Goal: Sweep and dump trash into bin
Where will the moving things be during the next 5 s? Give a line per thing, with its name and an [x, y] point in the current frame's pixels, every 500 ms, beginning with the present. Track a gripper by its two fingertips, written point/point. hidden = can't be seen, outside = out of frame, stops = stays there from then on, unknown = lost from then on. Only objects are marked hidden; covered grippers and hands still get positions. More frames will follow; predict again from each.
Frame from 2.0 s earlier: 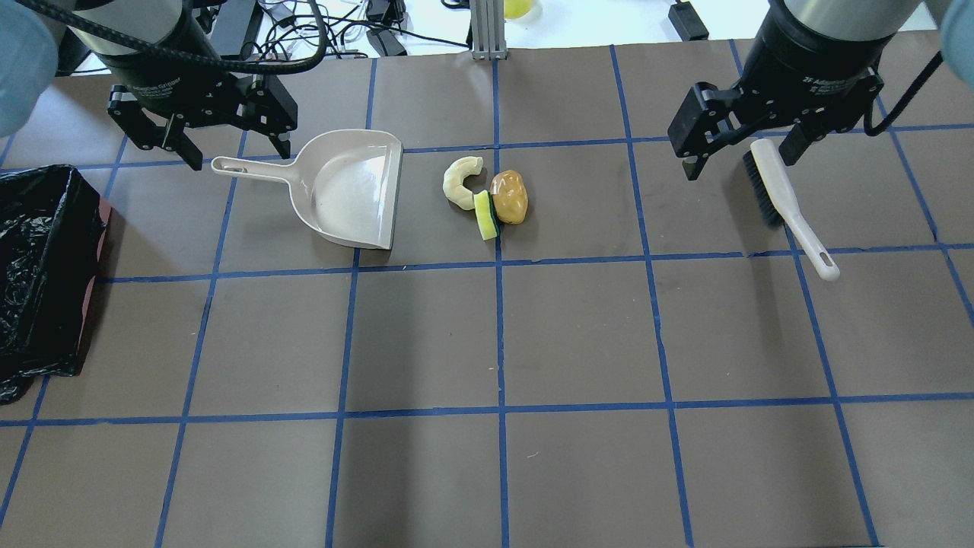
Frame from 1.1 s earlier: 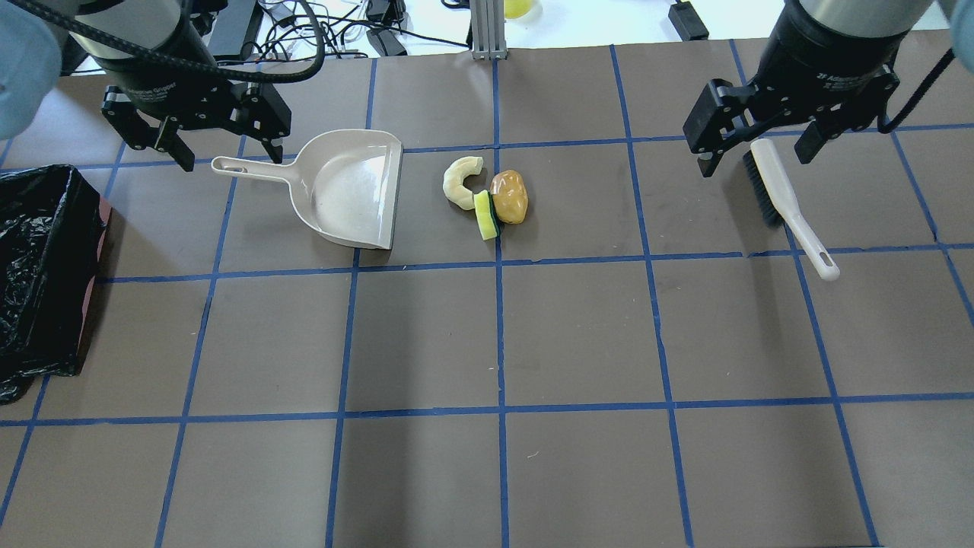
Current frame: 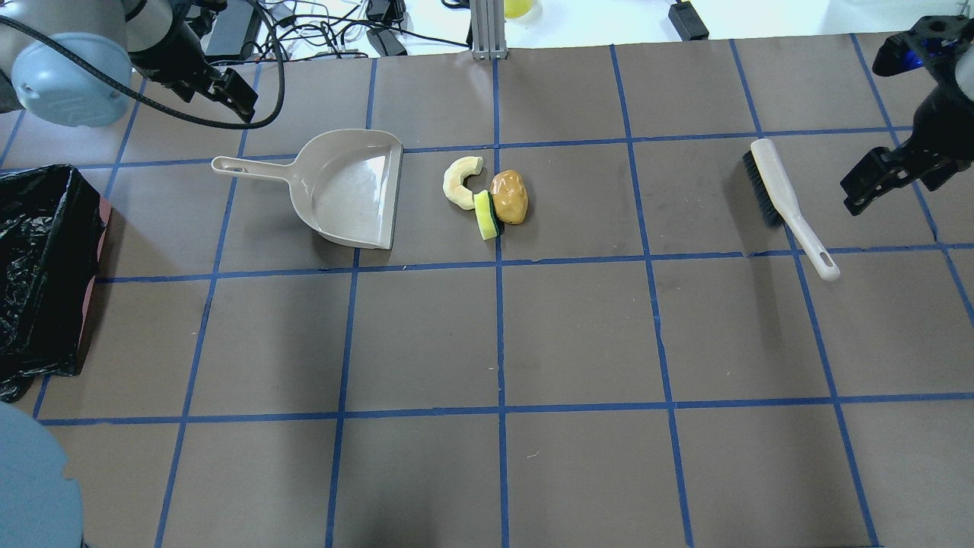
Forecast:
beige dustpan: [333, 186] [333, 186] [333, 186] [333, 186] [333, 182] [333, 173] [333, 164] [336, 165] [338, 168] [340, 173] [341, 176]
white hand brush with black bristles: [785, 201] [785, 201] [785, 201] [785, 201] [785, 201] [785, 201] [785, 201] [783, 200] [780, 200] [766, 184] [694, 181]
robot's left gripper: [196, 102]/[251, 121] [224, 116]/[254, 153] [232, 130]/[244, 166] [246, 150]/[253, 188] [249, 155]/[254, 191] [255, 164]/[257, 186] [257, 167]/[258, 181] [261, 161]/[262, 175] [264, 161]/[263, 176] [266, 167]/[265, 182] [267, 169]/[266, 184]
robot's right gripper: [851, 208]/[922, 186] [833, 232]/[893, 211] [816, 240]/[869, 221] [803, 249]/[853, 232] [795, 258]/[843, 243] [795, 262]/[835, 250] [800, 261]/[827, 253] [800, 258]/[826, 251] [805, 257]/[819, 254] [791, 239]/[806, 236] [695, 231]/[712, 230]

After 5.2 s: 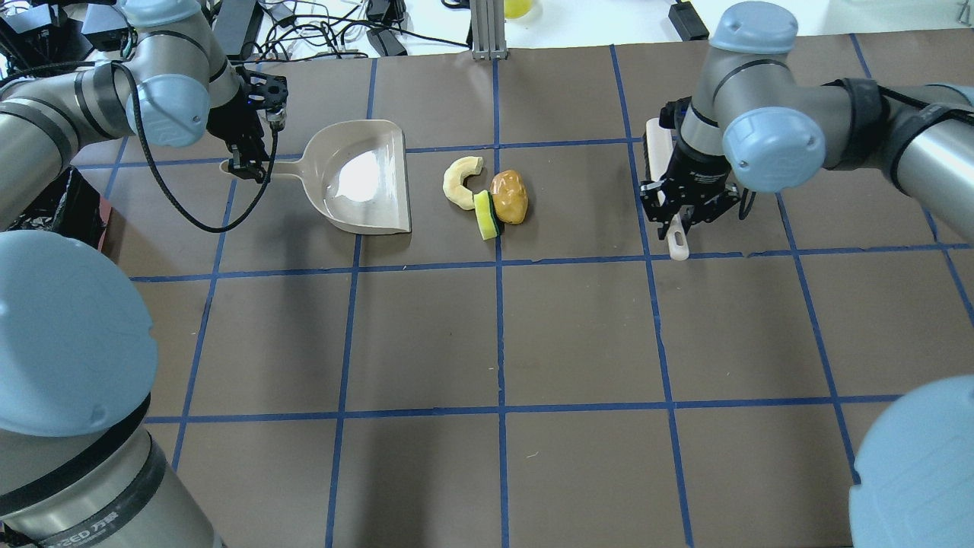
white hand brush with black bristles: [665, 183] [609, 200] [567, 205] [529, 205] [487, 196] [446, 189] [408, 190] [370, 191] [354, 189] [363, 183] [419, 175]
yellow-green sponge: [487, 215] [487, 215] [486, 215] [482, 211] hidden hidden hidden hidden hidden [403, 209] [403, 209]
robot's right gripper: [663, 236]/[679, 237] [591, 254]/[607, 257] [552, 266]/[568, 268] [516, 260]/[532, 262] [472, 250]/[487, 254] [439, 234]/[453, 238] [396, 229]/[411, 234] [352, 235]/[367, 240] [315, 241]/[331, 246] [335, 235]/[352, 240] [394, 227]/[411, 231]

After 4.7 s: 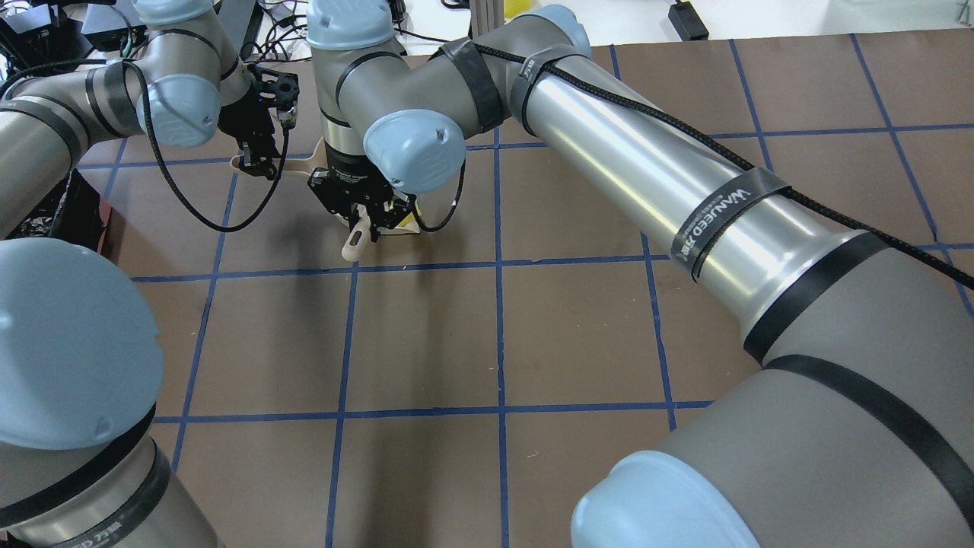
beige dustpan: [348, 175] [348, 175] [350, 174] [345, 159] [301, 146] [206, 152] [85, 173] [8, 193] hidden hidden hidden
white hand brush with black bristles: [380, 180] [457, 171] [527, 164] [547, 174] [570, 169] [629, 159] [712, 154] [770, 162] [774, 172] [776, 180] [776, 180]
pale curved food piece: hidden [379, 148] [380, 147] [371, 130] [328, 115] [235, 120] [114, 138] [21, 155] hidden hidden hidden
yellow-green sponge: [403, 209] [403, 209] [403, 206] [396, 186] [343, 167] [236, 170] [102, 190] [3, 209] hidden hidden [3, 266]
brown potato: hidden [361, 169] [362, 168] [354, 154] [307, 141] [205, 147] [72, 164] hidden hidden hidden [6, 313]
robot's left gripper: [278, 166]/[277, 181] [278, 166]/[277, 181] [278, 167]/[277, 181] [273, 160]/[273, 175] [231, 152]/[231, 167] [115, 147]/[113, 163] outside outside outside outside outside
robot's right gripper: [360, 233]/[377, 238] [440, 225]/[457, 229] [525, 221]/[543, 222] [543, 236]/[561, 236] [557, 233]/[575, 232] [624, 208]/[642, 206] [722, 203]/[740, 202] [786, 219]/[803, 218] [788, 232]/[804, 231] stops

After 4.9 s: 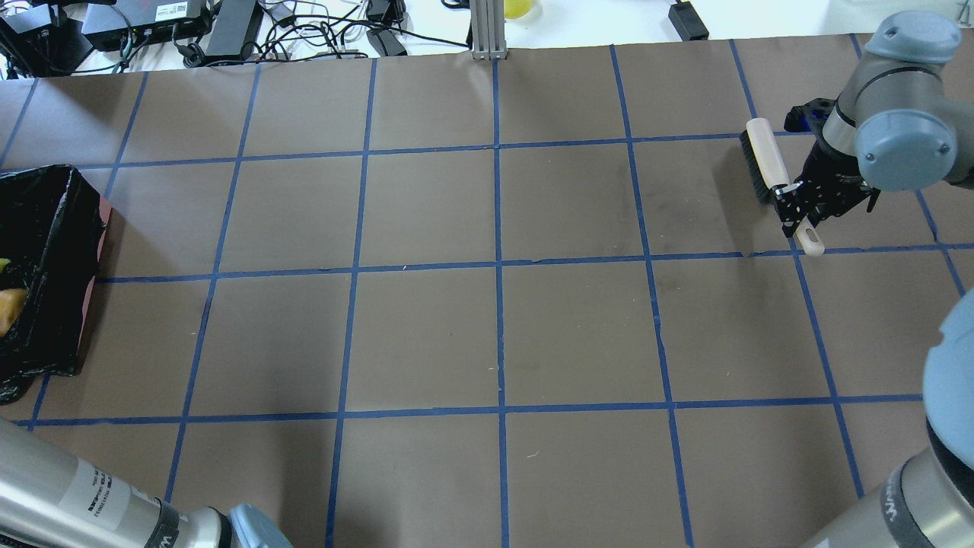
beige dustpan: hidden hidden hidden hidden [2, 160] [14, 148] [91, 128] [196, 107] [246, 121] [296, 135] [327, 153]
brown potato: [8, 309] [2, 327] [2, 330] [2, 330] [2, 330] [2, 330] hidden hidden hidden hidden hidden
robot's left gripper: outside outside outside outside outside outside outside [95, 70]/[88, 88] [180, 88]/[176, 105] [225, 113]/[222, 128] [251, 134]/[246, 148]
robot's right gripper: [787, 233]/[803, 232] [785, 235]/[801, 234] [780, 227]/[814, 224] [800, 199]/[862, 193] [796, 196]/[867, 193] [715, 170]/[791, 163] [685, 171]/[765, 165] [682, 170]/[762, 165] [672, 171]/[752, 166] stops

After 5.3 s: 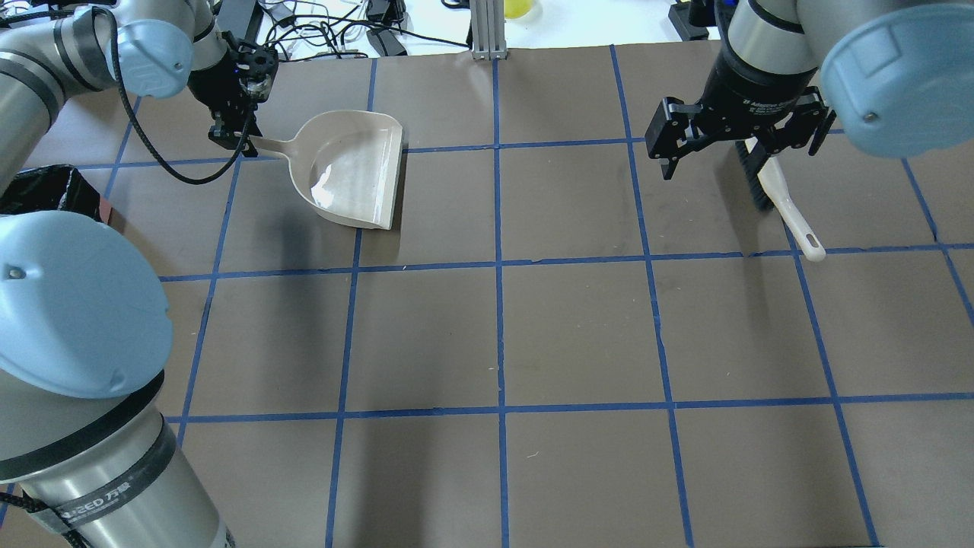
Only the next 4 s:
beige dustpan: [333, 166] [337, 174] [337, 181] stops
robot's left gripper: [258, 144]/[254, 158] [262, 153]/[258, 167] [263, 160]/[260, 175] [254, 129]/[257, 163] [245, 100]/[267, 132] [271, 100]/[317, 124] [270, 127]/[329, 138] [233, 149]/[303, 153] [221, 165]/[295, 168]

